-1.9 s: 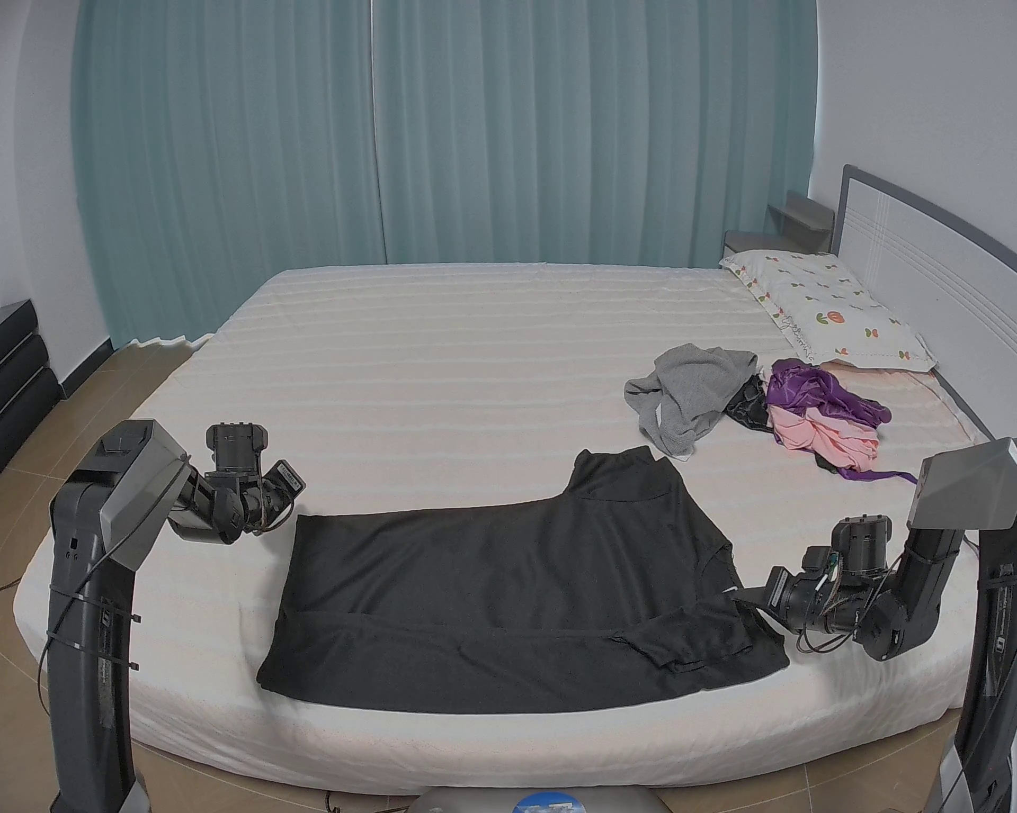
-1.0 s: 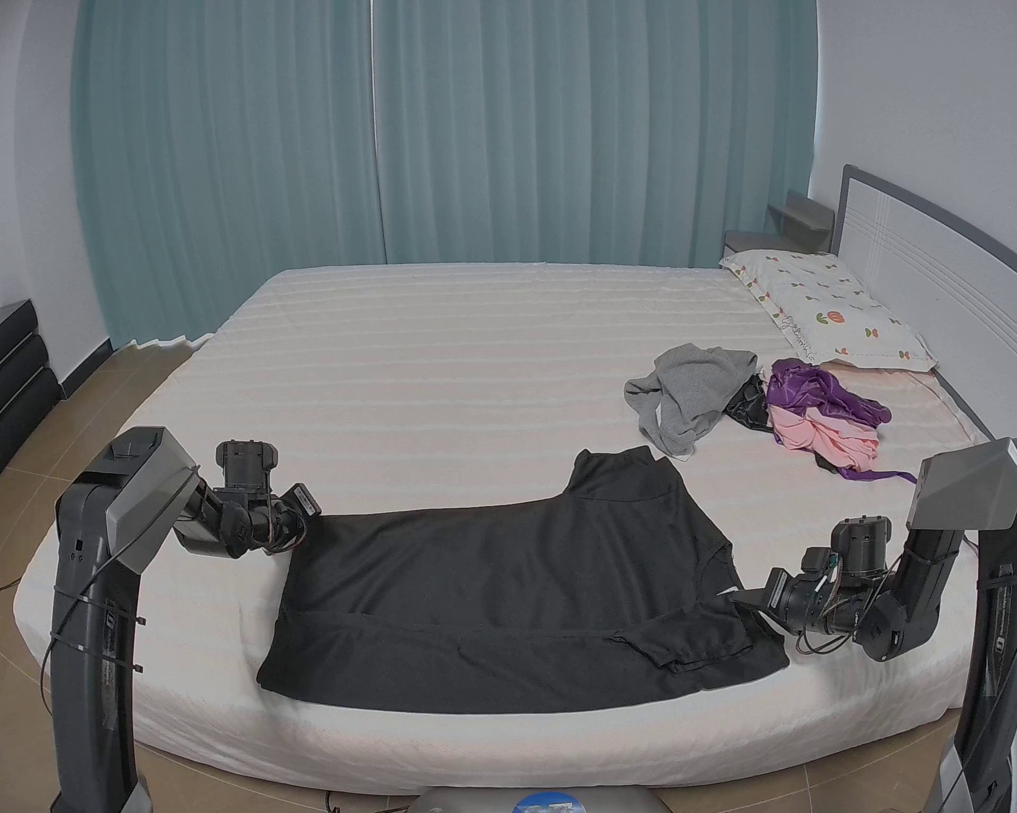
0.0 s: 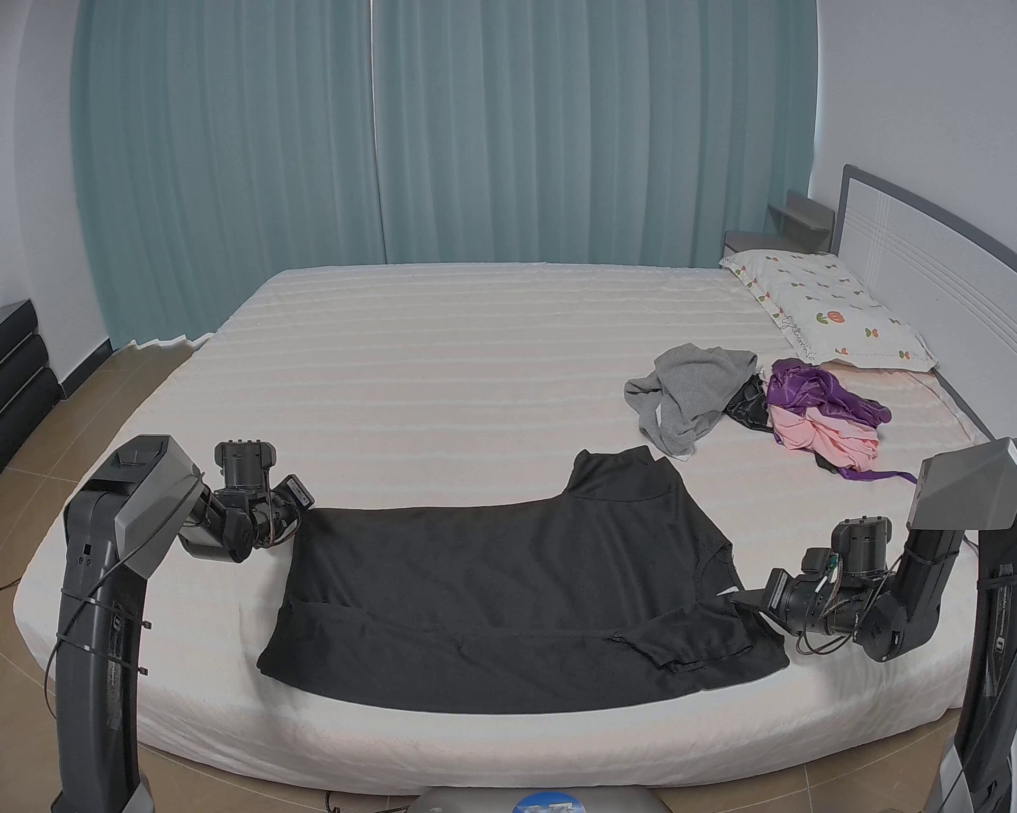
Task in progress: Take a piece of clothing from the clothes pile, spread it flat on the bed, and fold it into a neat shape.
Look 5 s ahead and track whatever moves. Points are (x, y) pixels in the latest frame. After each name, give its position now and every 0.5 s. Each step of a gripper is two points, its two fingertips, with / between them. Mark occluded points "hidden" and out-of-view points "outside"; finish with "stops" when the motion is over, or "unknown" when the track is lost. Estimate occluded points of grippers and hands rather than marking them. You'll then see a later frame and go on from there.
robot's left gripper: (291, 509)/(304, 498) (271, 545)/(306, 500) (292, 603)/(336, 559) (288, 605)/(338, 566) (286, 612)/(337, 575) (302, 599)/(305, 597) (280, 593)/(283, 591) (261, 607)/(264, 605) (246, 625)/(249, 623) (237, 642)/(240, 640) (234, 653)/(237, 651)
robot's right gripper: (735, 597)/(737, 599) (734, 598)/(736, 600) (734, 599)/(736, 600) (734, 598)/(736, 600) (734, 598)/(736, 600) (734, 598)/(736, 600) (739, 586)/(742, 587) (756, 580)/(758, 581) (790, 583)/(791, 585) (813, 597)/(815, 598) (814, 618)/(816, 620)

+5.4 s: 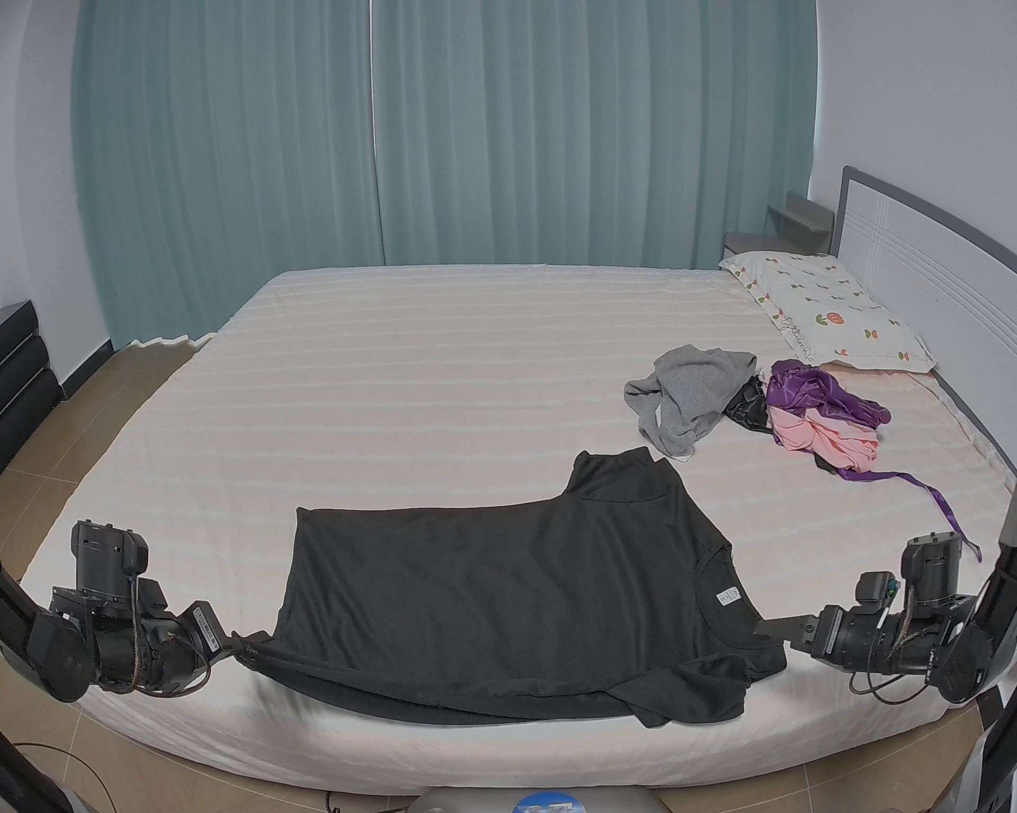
robot's left gripper: (236, 650)/(239, 647) (237, 649)/(240, 647) (237, 650)/(240, 648) (236, 651)/(239, 649) (236, 653)/(239, 651) (235, 648)/(238, 645) (233, 619)/(236, 616) (233, 627)/(236, 625) (233, 657)/(236, 655) (243, 631)/(246, 629) (256, 605)/(258, 602)
robot's right gripper: (761, 627)/(794, 643) (715, 662)/(761, 680) (716, 670)/(762, 692) (707, 654)/(746, 679) (737, 661)/(739, 663) (773, 632)/(775, 634) (811, 586)/(812, 588) (811, 610)/(812, 612) (807, 644)/(809, 646) (799, 617)/(801, 618) (787, 590)/(789, 592)

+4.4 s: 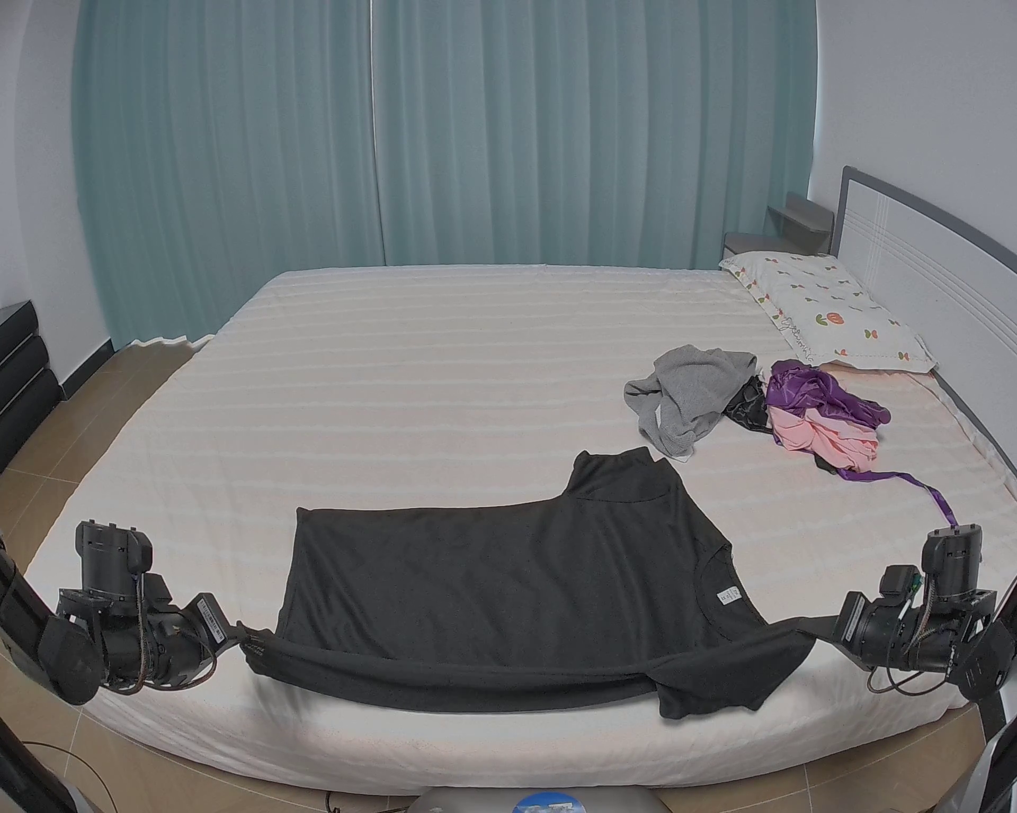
robot's left gripper: (240, 639)/(243, 637) (254, 611)/(257, 608) (262, 604)/(264, 601) (272, 610)/(275, 607) (290, 606)/(292, 604) (284, 598)/(287, 596) (270, 625)/(314, 578) (271, 617)/(309, 564) (268, 615)/(305, 561) (275, 566)/(311, 512) (284, 518)/(323, 474)
robot's right gripper: (801, 626)/(803, 628) (791, 592)/(793, 594) (773, 583)/(775, 585) (747, 574)/(749, 576) (746, 569)/(748, 571) (747, 576)/(750, 578) (720, 560)/(761, 596) (717, 548)/(752, 591) (716, 552)/(751, 594) stops

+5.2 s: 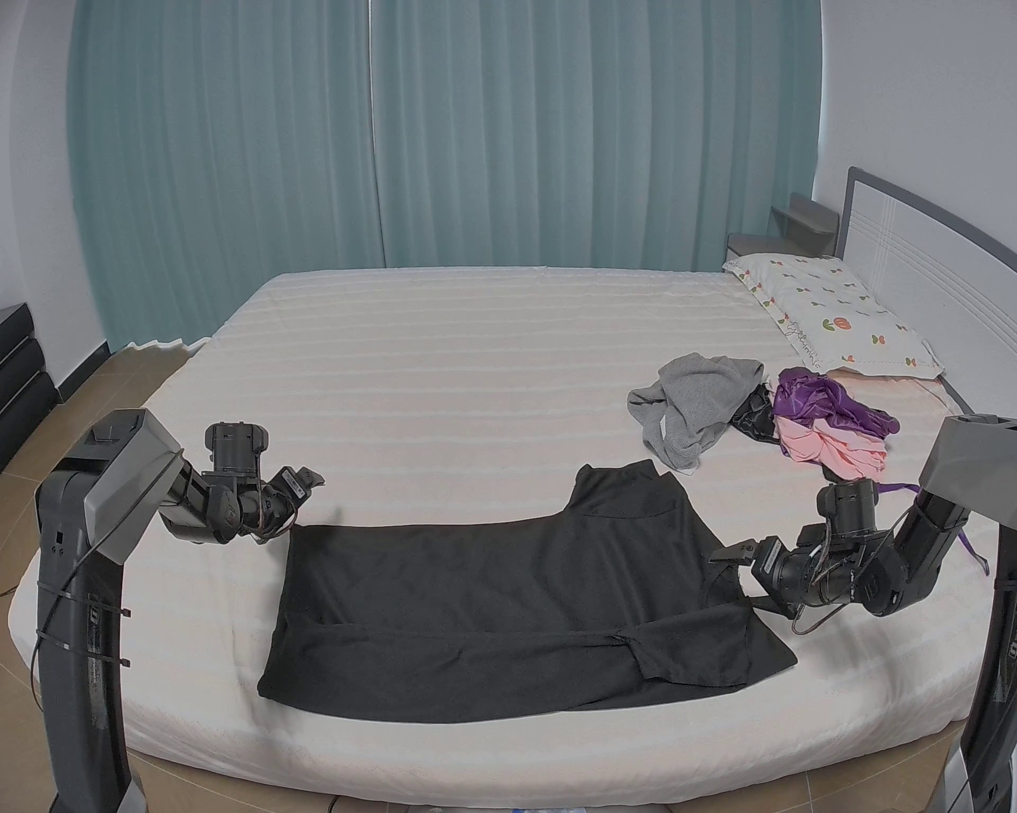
robot's left gripper: (283, 524)/(323, 484) (288, 536)/(328, 497) (300, 516)/(302, 514) (297, 511)/(299, 509) (298, 511)/(300, 509) (298, 512)/(300, 510) (295, 511)/(297, 508) (289, 500)/(291, 497) (291, 503)/(292, 501) stops
robot's right gripper: (713, 560)/(749, 601) (712, 558)/(749, 600) (695, 526)/(735, 566) (679, 474)/(722, 506) (658, 459)/(700, 487) (666, 476)/(678, 483) (685, 481)/(687, 483) (679, 472)/(695, 482) (650, 468)/(693, 492) (670, 485)/(673, 487) (694, 481)/(696, 483)

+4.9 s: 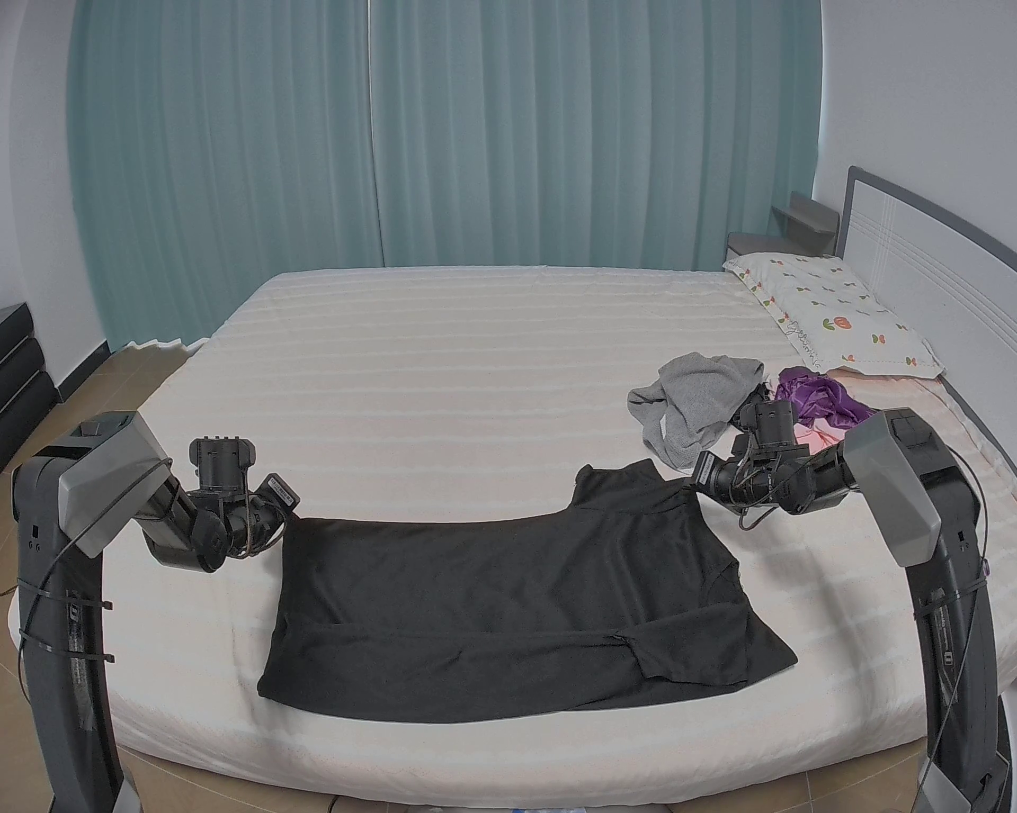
black T-shirt: (524, 603) (523, 597) (522, 593) (519, 592) (519, 598) (520, 610) (521, 629) (532, 637) stops
robot's left gripper: (287, 510)/(289, 507) (279, 498)/(281, 496) (271, 492)/(273, 489) (261, 489)/(263, 486) (263, 503)/(265, 500) (260, 517)/(261, 514) (260, 554)/(262, 552) (261, 585)/(263, 583) (251, 626)/(283, 598) (257, 594)/(298, 552) (281, 589)/(322, 553)
robot's right gripper: (688, 486)/(690, 487) (707, 472)/(709, 474) (717, 457)/(719, 459) (703, 453)/(705, 454) (705, 469)/(707, 471) (718, 493)/(720, 494) (737, 527)/(739, 528) (742, 566)/(745, 567) (727, 569)/(760, 583) (721, 527)/(761, 558) (716, 525)/(757, 556)

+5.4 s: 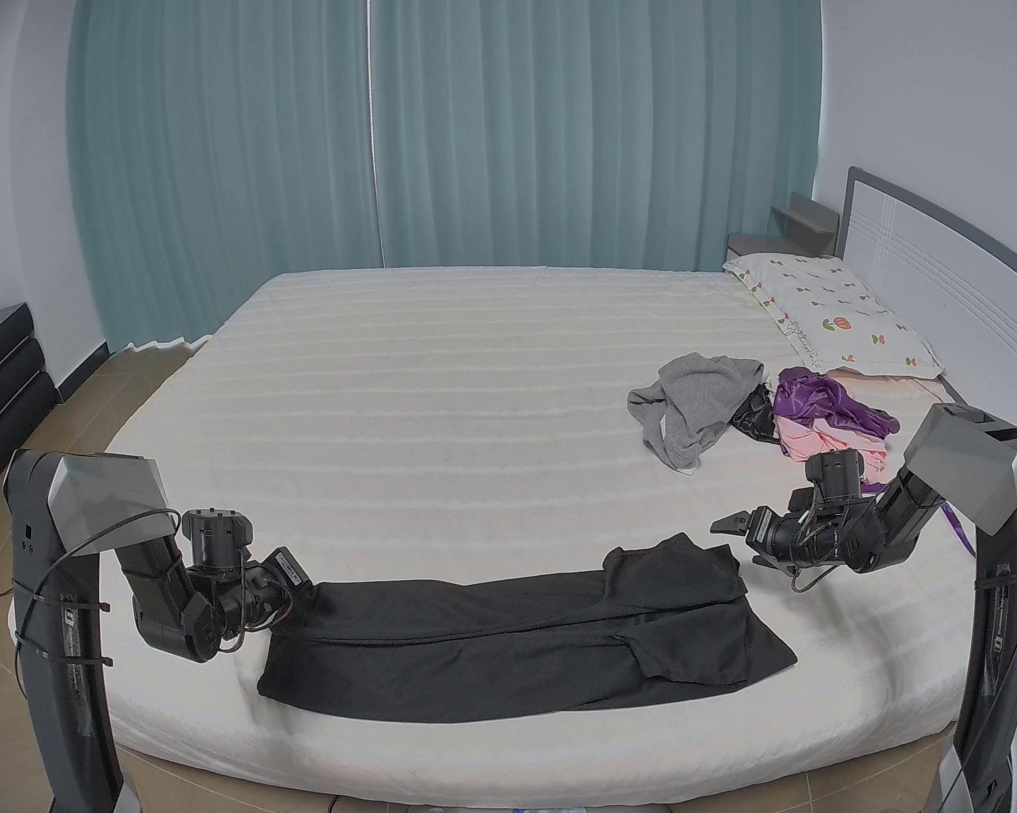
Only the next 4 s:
robot's left gripper: (300, 576)/(302, 574) (298, 572)/(300, 569) (295, 566)/(297, 563) (293, 565)/(295, 563) (284, 555)/(286, 552) (280, 564)/(293, 550) (267, 583)/(306, 542) (264, 586)/(302, 542) (261, 593)/(299, 549)
robot's right gripper: (714, 529)/(755, 560) (715, 526)/(754, 560) (708, 524)/(746, 557) (727, 540)/(729, 541) (745, 518)/(747, 520) (719, 522)/(748, 548) (708, 538)/(736, 561) (740, 534)/(742, 536) (732, 522)/(759, 547)

